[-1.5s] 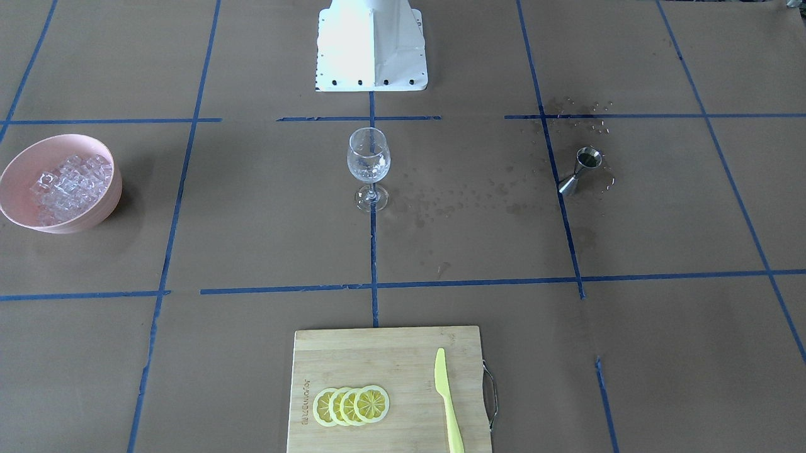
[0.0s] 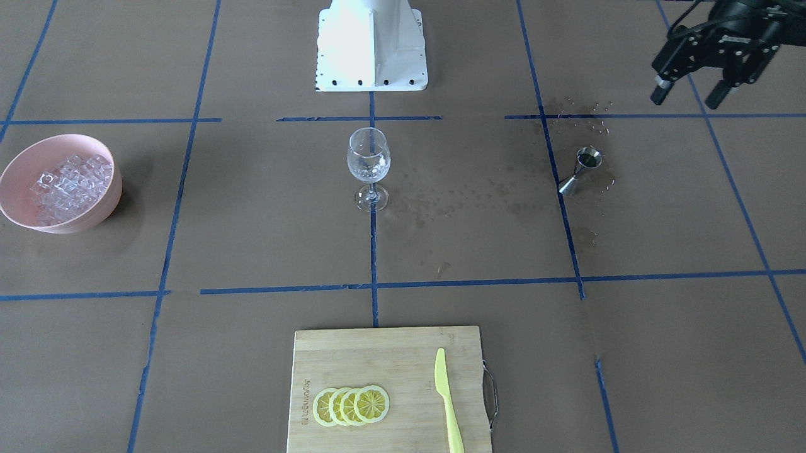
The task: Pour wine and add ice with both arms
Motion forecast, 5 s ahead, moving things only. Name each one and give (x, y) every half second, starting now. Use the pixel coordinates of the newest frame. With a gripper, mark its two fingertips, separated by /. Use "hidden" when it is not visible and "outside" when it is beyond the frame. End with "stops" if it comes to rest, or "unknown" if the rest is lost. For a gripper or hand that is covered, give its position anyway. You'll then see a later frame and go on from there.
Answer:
robot's left gripper: (712, 107)/(661, 103) (654, 93)/(611, 89) (618, 96)/(579, 99) (596, 129)/(559, 134) (593, 146)/(556, 151) (582, 153)/(547, 157) (583, 157)/(548, 162) (593, 160)/(556, 166) (600, 165)/(562, 171) (599, 171)/(561, 178) (595, 177)/(559, 184)

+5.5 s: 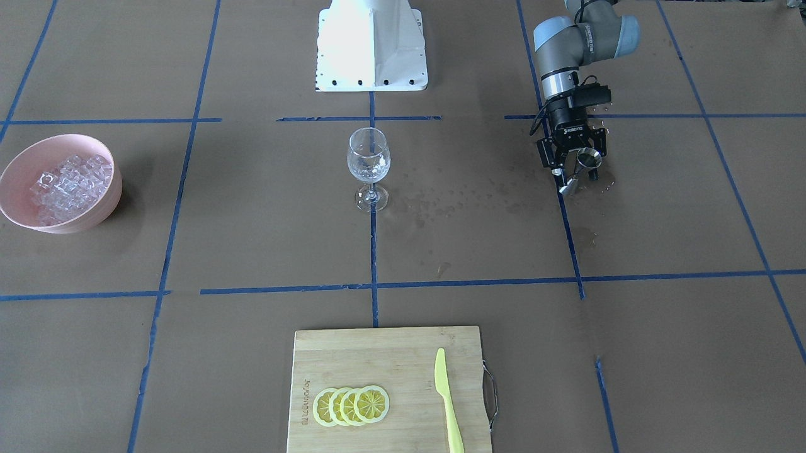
steel jigger: (581, 170) (581, 168) (582, 166) (576, 161) (560, 155) (533, 149) (497, 142) (461, 135) (432, 131) (411, 128) (406, 127)
robot's left gripper: (595, 180)/(564, 186) (589, 183)/(571, 186) (587, 183)/(578, 184) (583, 178)/(574, 179) (567, 175)/(557, 176) (539, 169)/(527, 169) (491, 155)/(479, 154) (459, 152)/(447, 152) (438, 153)/(426, 153) (417, 148)/(407, 148) (411, 145)/(402, 146)
robot's right gripper: outside outside outside outside outside outside outside outside (27, 162)/outside stops

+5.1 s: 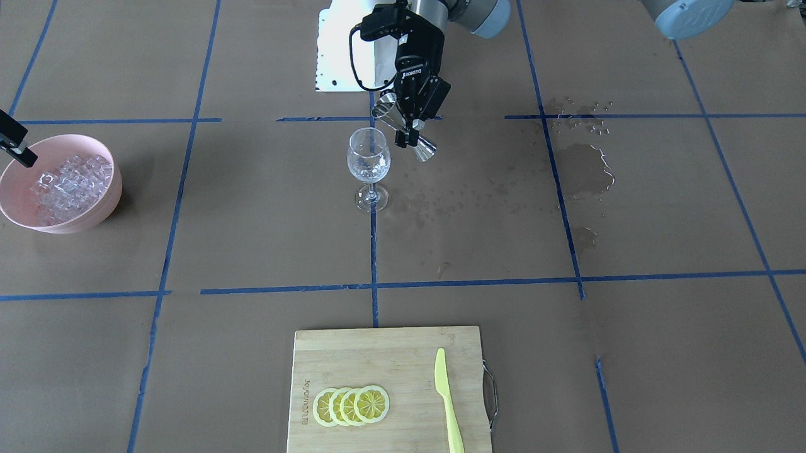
steel jigger: (405, 127) (406, 128) (407, 129) (410, 129) (413, 129) (415, 128) (412, 124) (410, 121) (418, 121) (426, 121) (445, 125)
robot's left gripper: (411, 145)/(402, 146) (411, 147)/(405, 149) (413, 147)/(408, 149) (419, 146)/(416, 150) (422, 145)/(420, 149) (422, 141)/(422, 146) (416, 136)/(415, 142) (415, 136)/(410, 140) (419, 138)/(409, 141) (430, 140)/(418, 140) (440, 143)/(428, 142)

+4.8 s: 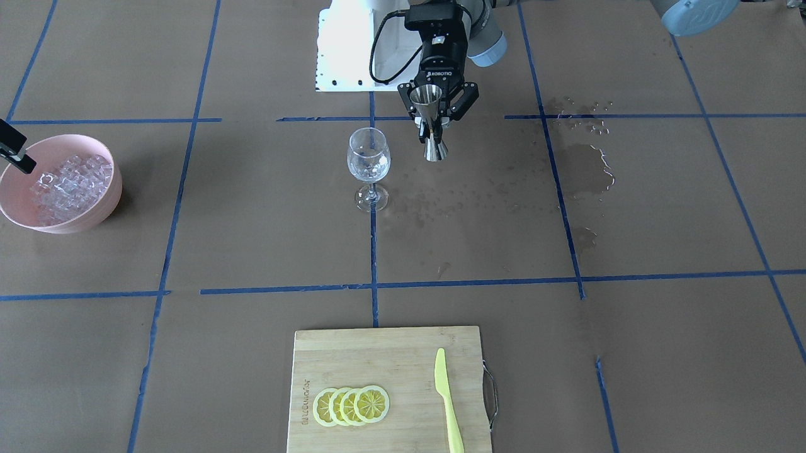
steel jigger: (431, 121) (467, 132) (510, 139) (565, 137) (613, 136) (628, 144) (639, 150) (637, 152) (636, 154) stops
robot's left gripper: (436, 141)/(424, 140) (455, 149)/(443, 148) (527, 160)/(515, 158) (588, 152)/(575, 150) (615, 156)/(603, 154) (633, 167)/(622, 166) (644, 168)/(633, 168) (641, 170)/(630, 170) (639, 172)/(628, 171) stops
robot's right gripper: (32, 170)/outside (32, 170)/outside (33, 170)/outside (32, 173)/outside (31, 174)/outside (32, 176)/outside (50, 177)/outside (68, 176)/(18, 175) (80, 186)/(34, 185) (87, 186)/(44, 185) (80, 187)/(56, 186)

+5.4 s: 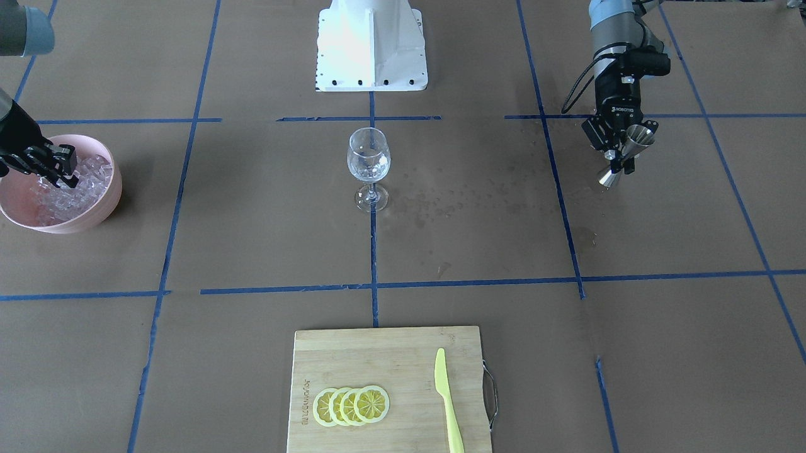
steel jigger: (627, 155) (613, 165) (600, 174) (596, 173) (591, 173) stops
clear ice cube: (63, 182) (56, 174) (50, 166) (48, 160) (46, 154) (45, 152) (46, 152) (48, 151) (52, 149) (67, 149) (106, 151)
robot's left gripper: (628, 173)/(618, 172) (606, 184)/(596, 183) (603, 190)/(593, 190) (597, 189)/(587, 189) (593, 188)/(583, 188) (590, 187)/(580, 187) (594, 187)/(576, 185) (601, 185)/(569, 183) (601, 183)/(560, 179) (608, 180)/(567, 176) (603, 176)/(563, 170)
robot's right gripper: (75, 185)/(64, 185) (69, 174)/(58, 174) (59, 167)/(48, 167) (52, 159)/(41, 160) (55, 155)/(44, 156) (56, 154)/(45, 155) (56, 153)/(45, 154) (57, 152)/(46, 153) (61, 150)/(49, 151) (73, 150)/(61, 152) (117, 156)/(106, 157)

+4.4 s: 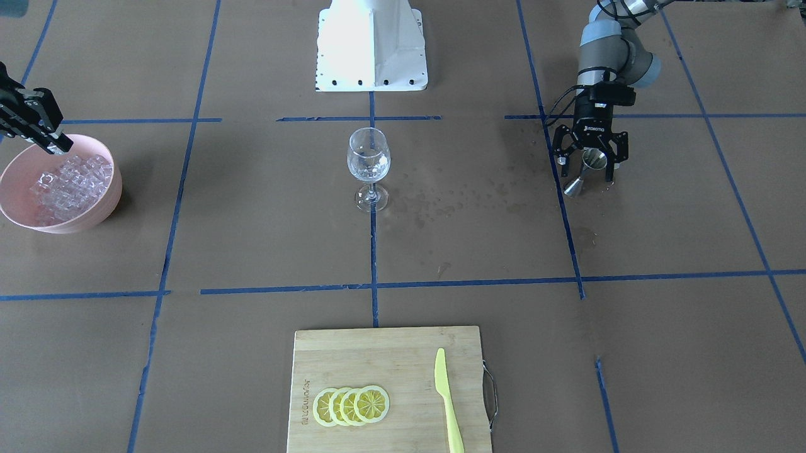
clear ice cube: (59, 148) (98, 150) (134, 152) (143, 147) (155, 141) (194, 135) (242, 128) (285, 122) (309, 125) (330, 129) (344, 140)
robot's left gripper: (607, 181)/(566, 177) (604, 178)/(564, 172) (605, 166)/(565, 158) (616, 142)/(579, 130) (591, 116)/(559, 101) (570, 81)/(539, 65) (568, 69)/(537, 53) (575, 58)/(544, 43) (584, 52)/(554, 34) (591, 69)/(559, 49) (609, 86)/(574, 65)
robot's right gripper: (69, 150)/(58, 151) (107, 155)/(96, 157) (148, 153)/(136, 154) (159, 147)/(147, 149) (166, 143)/(154, 146) (205, 134)/(193, 137) (256, 127)/(243, 131) (299, 122)/(286, 126) (325, 127)/(312, 130) (343, 128)/(330, 131) (368, 130)/(355, 133)

